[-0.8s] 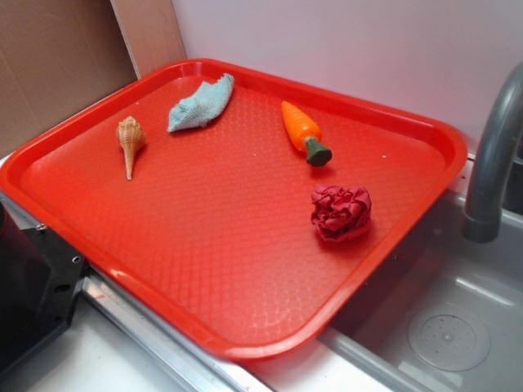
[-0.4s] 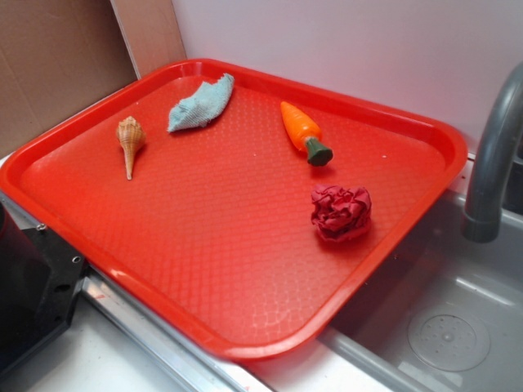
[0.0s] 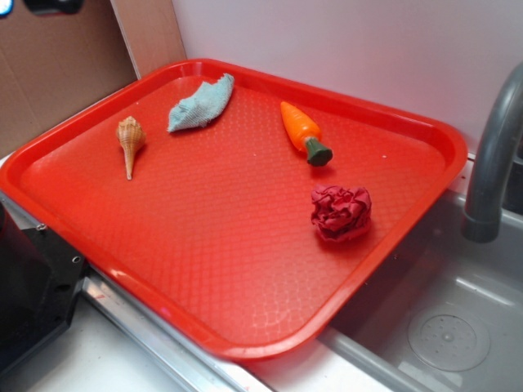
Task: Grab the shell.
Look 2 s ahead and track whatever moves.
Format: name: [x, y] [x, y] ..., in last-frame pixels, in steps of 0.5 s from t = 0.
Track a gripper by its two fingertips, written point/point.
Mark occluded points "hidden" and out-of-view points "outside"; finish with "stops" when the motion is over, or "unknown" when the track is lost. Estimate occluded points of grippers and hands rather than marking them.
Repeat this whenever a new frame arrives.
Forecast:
tan spiral seashell: [131, 141] [131, 141] [131, 141] [124, 146] [119, 148]
robot's right gripper: [13, 0]/outside [63, 45]/[127, 30] [121, 109]/[176, 100] [102, 143]/[157, 139] [112, 136]/[154, 133]

